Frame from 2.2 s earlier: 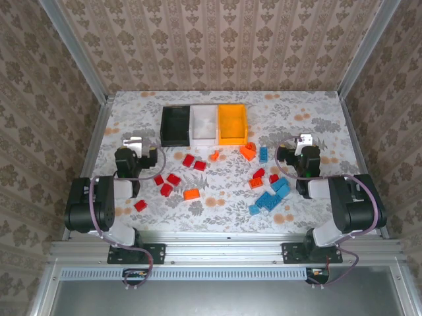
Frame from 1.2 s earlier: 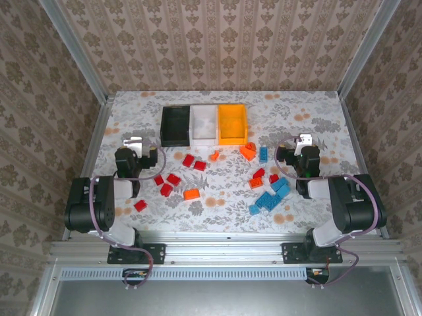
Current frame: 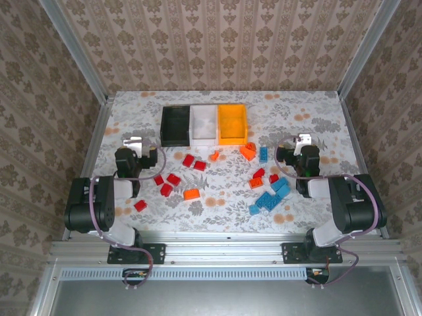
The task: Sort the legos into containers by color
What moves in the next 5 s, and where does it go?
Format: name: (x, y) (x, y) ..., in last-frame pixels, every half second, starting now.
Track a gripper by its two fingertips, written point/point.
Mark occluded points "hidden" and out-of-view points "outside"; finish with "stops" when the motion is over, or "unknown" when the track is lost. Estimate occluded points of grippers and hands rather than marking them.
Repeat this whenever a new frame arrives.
small blue brick: (283, 191) (283, 191) (283, 191) (283, 191) (283, 191) (283, 192) (286, 193) (274, 170) (241, 137) (230, 129) (229, 132)
robot's left gripper: (129, 148)/(151, 149) (104, 109)/(130, 101) (151, 121)/(165, 111) (196, 135)/(212, 128) (199, 138)/(215, 132) (198, 137)/(215, 130) (197, 136)/(213, 129) (177, 129)/(191, 118) (167, 129)/(177, 113) (173, 130)/(181, 113) (174, 130)/(181, 112)
robot's right gripper: (281, 145)/(304, 145) (290, 103)/(316, 109) (290, 165)/(305, 173) (282, 183)/(295, 192) (282, 185)/(293, 193) (283, 186)/(290, 192) (287, 187)/(292, 191) (286, 162)/(292, 166) (235, 129)/(241, 130) (228, 122)/(234, 123) (226, 121)/(236, 121)

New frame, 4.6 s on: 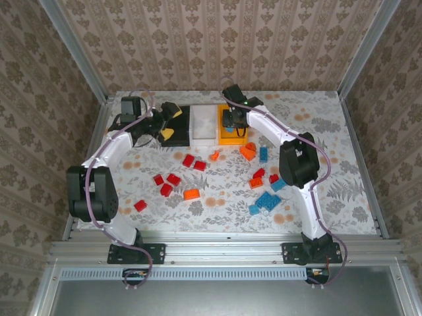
curved orange brick: (191, 194) (191, 194) (191, 194) (191, 194) hidden hidden hidden hidden hidden hidden (201, 133)
robot's left gripper: (173, 130)/(181, 113) (175, 131)/(183, 113) (177, 133)/(185, 115) (168, 133)/(175, 114) (164, 132)/(171, 113) (159, 131)/(166, 112) (165, 132)/(173, 114) (176, 141)/(185, 123) (165, 137)/(172, 118) (168, 122)/(184, 113) (160, 169)/(179, 169)
robot's right gripper: (228, 123)/(235, 123) (226, 120)/(237, 120) (219, 139)/(230, 138) (192, 189)/(208, 182) (193, 203)/(207, 191) (190, 185)/(201, 177) (203, 169)/(209, 166) (207, 125)/(213, 124) (196, 130)/(208, 127) (209, 127)/(222, 125) (240, 160)/(254, 160)

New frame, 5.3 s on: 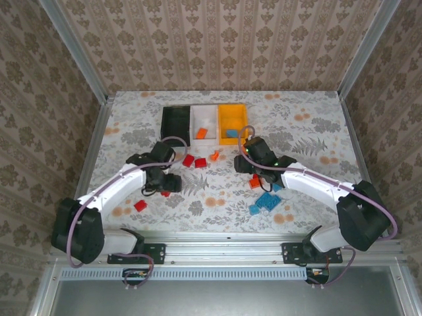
red brick: (166, 190) (166, 190) (166, 190) hidden hidden hidden (171, 136) (171, 136) (171, 136) (171, 136) hidden
robot's left gripper: (158, 188)/(176, 188) (160, 188)/(176, 188) (162, 191)/(177, 190) (163, 192)/(171, 192) (162, 179)/(170, 178) (169, 127)/(176, 127) (171, 130)/(182, 129) (164, 115)/(184, 114) (155, 118)/(177, 113) (163, 130)/(180, 121) (176, 136)/(194, 127)
robot's right gripper: (239, 162)/(253, 161) (241, 162)/(255, 161) (241, 161)/(255, 161) (241, 161)/(255, 161) (246, 158)/(259, 158) (262, 152)/(274, 155) (262, 153)/(275, 157) (259, 153)/(271, 156) (262, 156)/(270, 157) (244, 133)/(250, 133) (230, 129)/(237, 127)

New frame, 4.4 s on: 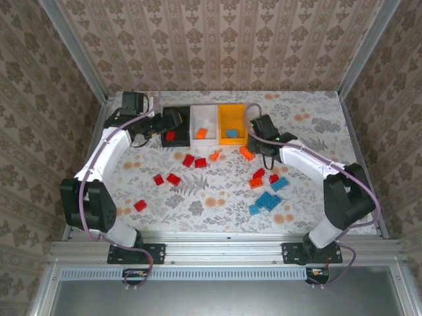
long orange brick: (247, 153) (247, 153) (247, 153) (247, 153) (247, 153) (243, 159) (243, 159) (229, 149) (216, 138) (206, 130) (207, 129)
robot's left gripper: (160, 130)/(178, 121) (173, 135)/(189, 125) (177, 138)/(195, 130) (191, 145)/(210, 139) (191, 145)/(209, 140) (191, 145)/(209, 139) (190, 144)/(209, 139) (190, 144)/(209, 139) (168, 134)/(186, 125) (155, 131)/(171, 118) (158, 131)/(173, 118)
robot's right gripper: (253, 144)/(260, 144) (231, 128)/(236, 127) (228, 125)/(240, 123) (240, 151)/(254, 147) (241, 152)/(250, 149) (236, 156)/(245, 154) (234, 157)/(246, 153) (236, 159)/(241, 157) (217, 146)/(222, 144) (200, 129)/(207, 126) (205, 130)/(216, 126)

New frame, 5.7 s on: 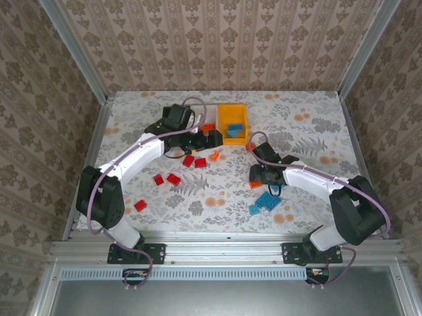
red brick: hidden hidden (253, 174) hidden hidden hidden (179, 126) hidden hidden hidden (179, 126)
robot's left gripper: (203, 149)/(222, 144) (201, 148)/(220, 143) (199, 147)/(218, 141) (154, 131)/(170, 118) (147, 133)/(160, 118) (148, 132)/(161, 117) (166, 136)/(180, 122) (205, 150)/(221, 141) (205, 150)/(221, 141) (196, 146)/(211, 135) (171, 138)/(184, 124)
robot's right gripper: (255, 176)/(269, 177) (250, 170)/(262, 172) (247, 168)/(251, 169) (202, 131)/(207, 131) (174, 124)/(179, 122) (173, 126)/(183, 122) (207, 130)/(220, 127) (242, 180)/(264, 175) (250, 183)/(264, 180) (236, 161)/(245, 160) (199, 124)/(207, 122)

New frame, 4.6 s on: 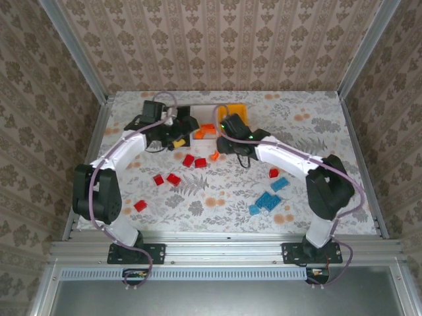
robot's left gripper: (185, 141)/(199, 129) (171, 138)/(184, 124) (172, 137)/(185, 123) (211, 155)/(227, 146) (208, 157)/(224, 147) (206, 154)/(222, 144) (189, 144)/(203, 132) (153, 135)/(164, 119) (154, 136)/(165, 119) (156, 135)/(166, 118) (176, 139)/(188, 125)
robot's right gripper: (222, 145)/(231, 144) (198, 122)/(206, 120) (197, 117)/(210, 114) (256, 148)/(271, 149) (266, 165)/(281, 166) (269, 172)/(278, 173) (245, 152)/(252, 152) (189, 132)/(196, 131) (181, 129)/(187, 128) (174, 129)/(187, 126) (201, 130)/(213, 128)

